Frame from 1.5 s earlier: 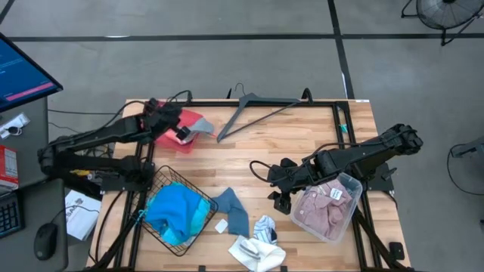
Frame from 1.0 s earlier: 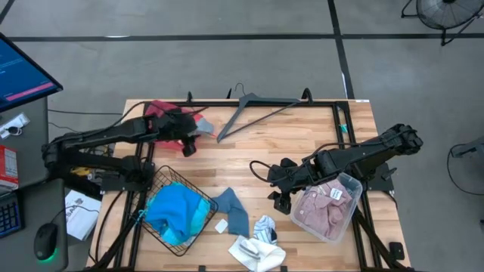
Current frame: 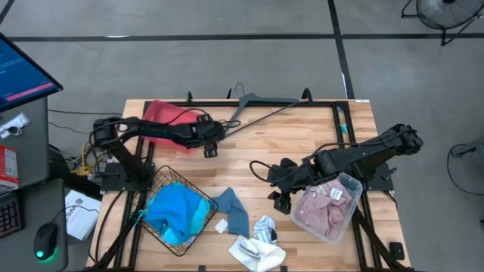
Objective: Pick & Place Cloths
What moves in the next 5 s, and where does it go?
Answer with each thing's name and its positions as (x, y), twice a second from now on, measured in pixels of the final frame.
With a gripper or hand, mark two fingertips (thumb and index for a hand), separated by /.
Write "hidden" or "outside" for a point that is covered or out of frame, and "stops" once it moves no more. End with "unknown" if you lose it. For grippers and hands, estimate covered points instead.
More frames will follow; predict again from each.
robot's left gripper: (213, 127)/(215, 139) (212, 128)/(214, 133) (213, 125)/(213, 125) (183, 108)/(183, 108) (184, 124)/(186, 128) (188, 122)/(195, 135) (193, 125)/(201, 138) (201, 128)/(205, 141) (200, 130)/(202, 141) (205, 133)/(205, 133) (186, 116)/(186, 116)

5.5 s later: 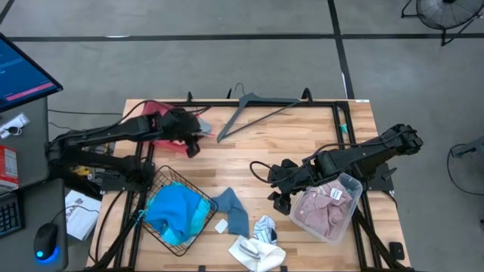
gray sock with pink trim: (191, 130) (190, 131) (189, 132) (187, 132) (175, 129) (171, 128) stops
robot's left gripper: (202, 132)/(204, 136) (209, 127)/(212, 141) (205, 124)/(207, 136) (206, 125)/(206, 125) (183, 111)/(183, 111) (169, 122)/(170, 123) (163, 121)/(172, 127) (184, 125)/(192, 128) (187, 127)/(194, 130) (194, 133)/(200, 136) (197, 137)/(201, 146)

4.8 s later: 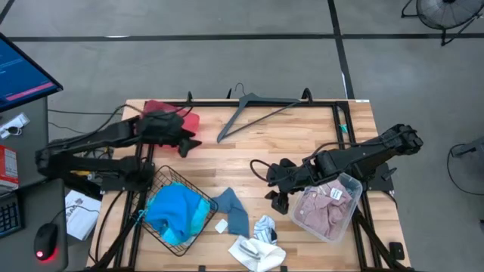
white sock: (257, 254) (257, 254) (257, 254) (257, 254) (255, 253) (241, 219) (222, 169) (211, 147) (205, 127) (194, 128) (182, 129)
robot's left gripper: (196, 135)/(202, 142) (200, 145)/(199, 155) (200, 162)/(195, 174) (199, 165)/(193, 177) (199, 162)/(195, 173) (205, 164)/(201, 175) (219, 161)/(214, 179) (225, 143)/(224, 156) (199, 113)/(199, 113) (164, 109)/(164, 109) (160, 121)/(166, 125)
robot's right gripper: (266, 196)/(269, 185) (261, 201)/(264, 190) (264, 231)/(266, 218) (257, 250)/(255, 236) (254, 251)/(254, 244) (242, 229)/(242, 229) (229, 164)/(229, 164) (212, 150)/(212, 150) (222, 144)/(224, 137) (236, 141)/(238, 134) (256, 154)/(261, 143)

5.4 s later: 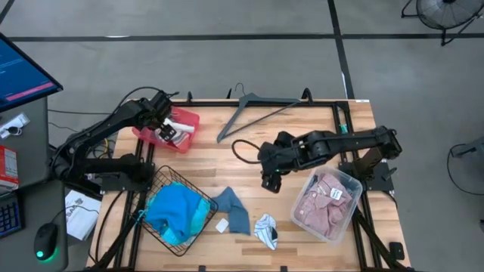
blue sock with tag: (232, 211) (232, 211) (232, 211) (232, 211) (232, 211) (233, 211) (234, 212) (236, 165) (169, 99) (167, 118) (165, 122)
robot's left gripper: (155, 119)/(165, 129) (156, 110)/(167, 118) (200, 134)/(197, 147) (223, 188)/(221, 204) (241, 200)/(242, 215) (238, 203)/(237, 218) (238, 206)/(238, 209) (235, 161)/(235, 161) (166, 94)/(166, 94) (165, 112)/(165, 112) (157, 115)/(165, 121)
robot's right gripper: (262, 171)/(268, 154) (261, 180)/(268, 163) (261, 186)/(268, 169) (265, 201)/(272, 184) (272, 217)/(278, 199) (284, 236)/(288, 216) (288, 242)/(292, 222) (288, 242)/(292, 222) (283, 235)/(288, 215) (276, 224)/(282, 205) (276, 226)/(282, 207)

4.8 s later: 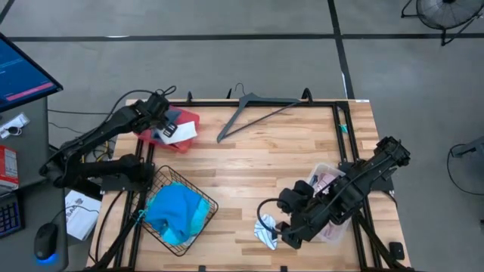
striped sock: (265, 231) (265, 231) (265, 231) (265, 231) hidden (242, 153) (232, 139) (209, 114) (185, 88) (181, 102) (176, 115)
robot's left gripper: (160, 115)/(163, 118) (157, 117)/(171, 126) (158, 104)/(156, 114) (162, 108)/(158, 118) (181, 112)/(179, 126) (217, 121)/(213, 140) (244, 134)/(240, 151) (238, 132)/(238, 135) (188, 93)/(188, 93) (167, 117)/(168, 117) (166, 118)/(175, 123)
robot's right gripper: (276, 226)/(282, 207) (268, 221)/(275, 203) (261, 226)/(263, 209) (265, 236)/(265, 221) (249, 202)/(249, 201) (242, 144)/(242, 144) (234, 139)/(234, 139) (231, 135)/(232, 133) (240, 123)/(244, 114) (246, 129)/(251, 117) (247, 136)/(253, 120)

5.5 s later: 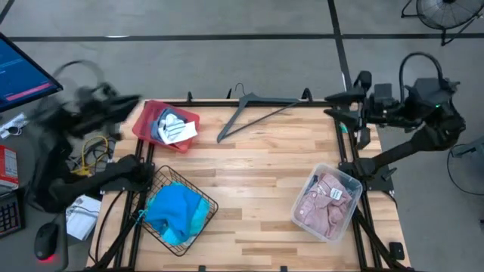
human hand: outside outside outside outside outside outside outside outside (23, 258)/(47, 231) (29, 251)/(48, 230) (32, 252)/(42, 230)
robot's left gripper: (149, 93)/(150, 96) (139, 122)/(139, 122) (168, 127)/(168, 127) (185, 150)/(185, 150) (185, 151)/(185, 151) (192, 151)/(192, 151) stops
robot's right gripper: (317, 112)/(318, 99) (313, 139)/(313, 139) (313, 152)/(313, 152) (307, 163)/(307, 162) stops

